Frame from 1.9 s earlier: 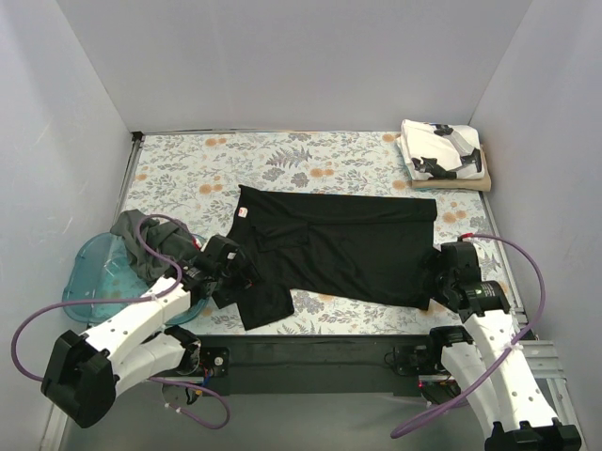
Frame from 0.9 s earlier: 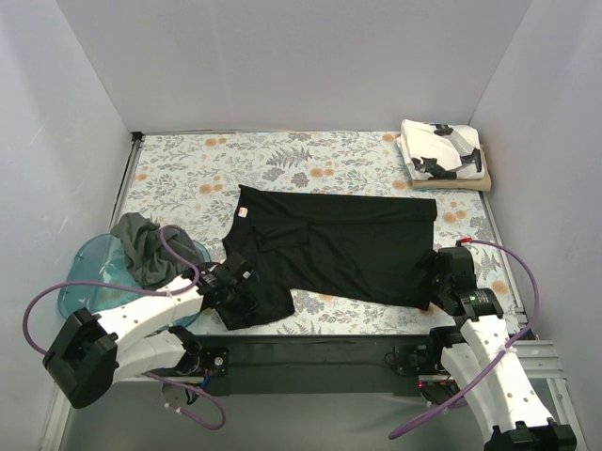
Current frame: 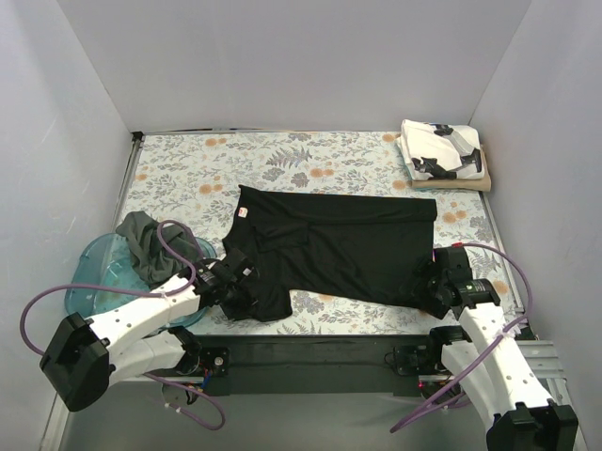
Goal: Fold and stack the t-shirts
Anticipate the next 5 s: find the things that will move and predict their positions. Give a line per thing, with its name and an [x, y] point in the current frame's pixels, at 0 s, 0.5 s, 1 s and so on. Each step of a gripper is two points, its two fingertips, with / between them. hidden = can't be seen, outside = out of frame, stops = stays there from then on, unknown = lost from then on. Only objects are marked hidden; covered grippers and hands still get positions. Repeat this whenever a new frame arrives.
black t-shirt: [328, 250] [328, 249] [328, 248] [329, 247] [331, 244] [330, 237] [329, 231] stops
robot's left gripper: [253, 315]/[255, 314] [256, 308]/[257, 307] [256, 304]/[257, 303] [256, 300]/[258, 299] [267, 278]/[269, 277] [263, 240]/[265, 239] [262, 218]/[264, 217] [263, 210]/[265, 209] [256, 216]/[279, 200] [267, 232]/[285, 220] [283, 228]/[284, 227]
robot's right gripper: [399, 289]/[421, 306] [402, 298]/[419, 310] [410, 303]/[422, 312] [416, 305]/[416, 305] [417, 282]/[417, 282] [415, 258]/[415, 258] [416, 241]/[416, 241] [417, 234]/[417, 234] [407, 219]/[435, 233] [410, 231]/[438, 245] [413, 232]/[442, 245]

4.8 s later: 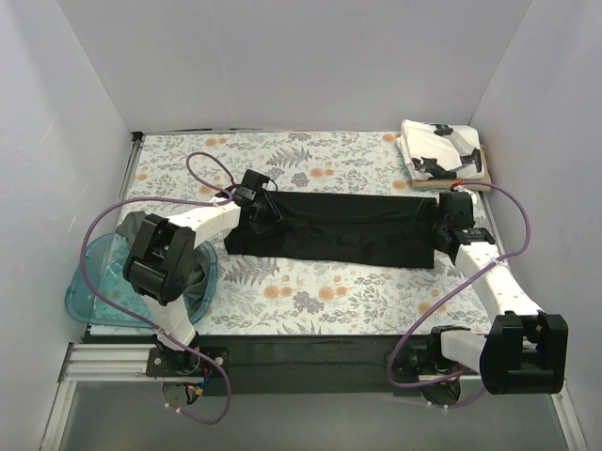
black t-shirt: [330, 228] [330, 228] [330, 228] [331, 228] [337, 222] [337, 229] [325, 234] [319, 233] stops
robot's left gripper: [277, 231]/[284, 226] [286, 220]/[288, 219] [285, 202]/[304, 191] [261, 241]/[286, 226] [270, 217]/[294, 201] [288, 185]/[311, 172] [306, 168]/[325, 155] [307, 163]/[326, 148] [289, 159]/[311, 144] [287, 221]/[313, 209] [265, 302]/[292, 291]
robot's right gripper: [412, 231]/[440, 244] [413, 232]/[442, 245] [412, 232]/[442, 244] [383, 204]/[410, 209] [372, 214]/[396, 219] [342, 259]/[366, 260] [309, 304]/[332, 300] [299, 303]/[324, 296] [322, 275]/[350, 269] [344, 282]/[373, 279] [343, 303]/[370, 301]

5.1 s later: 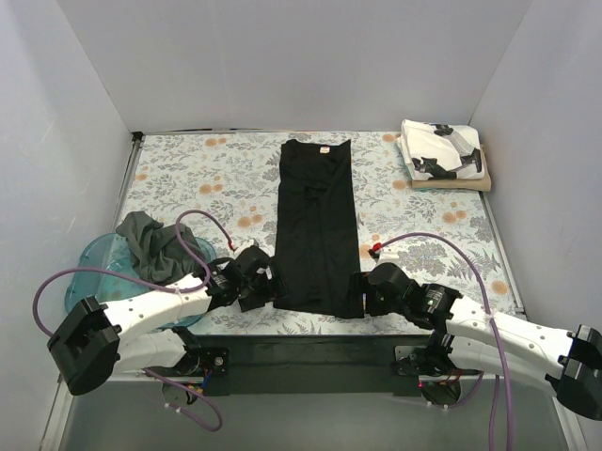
black t-shirt: [317, 231] [317, 231] [317, 231] [317, 224] [316, 208] [316, 198] [317, 194] stops
robot's left gripper: [264, 303]/[290, 293] [281, 301]/[283, 301] [281, 303]/[283, 302] [284, 290]/[286, 290] [291, 239]/[292, 238] [290, 202]/[291, 201] [288, 191]/[289, 191] [276, 193]/[299, 182] [259, 230]/[284, 216] [268, 241]/[282, 233] [279, 238]/[280, 237]
robot's right gripper: [343, 304]/[369, 302] [348, 311]/[367, 310] [356, 315]/[356, 315] [353, 294]/[353, 294] [349, 243]/[349, 243] [349, 201]/[349, 201] [350, 186]/[350, 186] [341, 185]/[359, 185] [337, 222]/[360, 219] [343, 239]/[366, 240] [347, 237]/[356, 238]

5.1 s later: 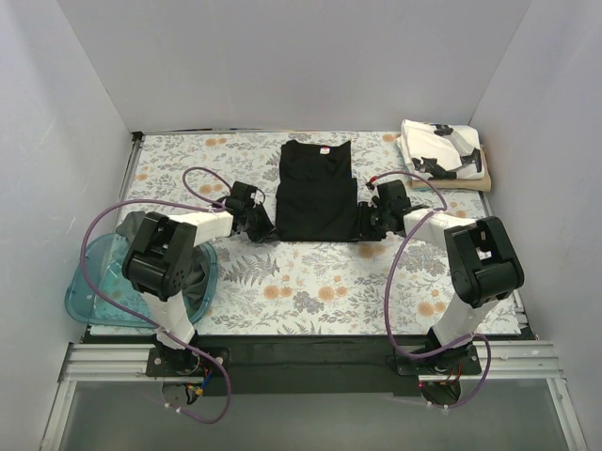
black t-shirt: [317, 193] [319, 205] [317, 240] [316, 260] [313, 240] [313, 224] [307, 208] [308, 205] stops
robot's left gripper: [279, 238]/[280, 237] [279, 255]/[280, 254] [279, 306]/[280, 305] [281, 317]/[282, 316] [281, 273]/[283, 272] [271, 210]/[272, 209] [259, 191]/[260, 190] [259, 186]/[260, 185] [247, 193]/[268, 176] [245, 209]/[268, 189] [244, 246]/[267, 227]
robot's right gripper: [348, 237]/[355, 238] [356, 253]/[356, 253] [365, 295]/[365, 295] [371, 305]/[371, 305] [367, 262]/[367, 262] [355, 203]/[355, 203] [342, 177]/[342, 177] [338, 174]/[338, 174] [327, 171]/[347, 170] [331, 191]/[353, 186] [332, 203]/[350, 199]

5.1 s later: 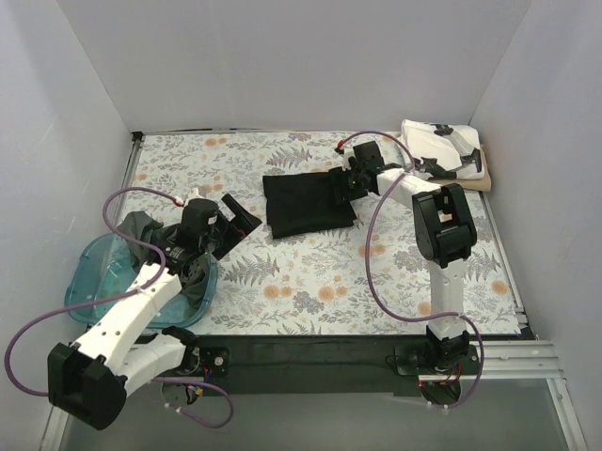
black t-shirt: [309, 204] [302, 205] [341, 187] [380, 171] [409, 153] [417, 140] [432, 138] [435, 146] [443, 148] stops
robot's left gripper: [237, 241]/[260, 220] [214, 244]/[238, 220] [204, 247]/[227, 222] [199, 246]/[223, 220] [196, 245]/[219, 219] [196, 247]/[220, 221] [194, 248]/[218, 221] [193, 250]/[217, 223] [194, 250]/[219, 223] [199, 247]/[225, 221] [209, 246]/[233, 221]
robot's right gripper: [329, 201]/[344, 197] [329, 201]/[329, 201] [366, 167]/[366, 167] [404, 141]/[404, 141] [417, 120]/[417, 120] [429, 101]/[429, 101] [445, 104]/[445, 104] [458, 122]/[458, 122] [451, 140]/[478, 128] [447, 106]/[484, 104] [413, 142]/[445, 141]

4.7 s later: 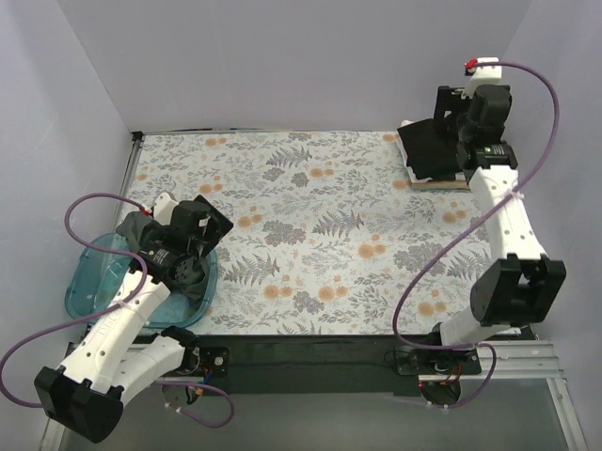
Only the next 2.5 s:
robot's right gripper: [442, 110]/[480, 110] [410, 148]/[441, 147] [430, 119]/[459, 121] [447, 117]/[475, 121] [444, 108]/[474, 110] [425, 164]/[455, 169]

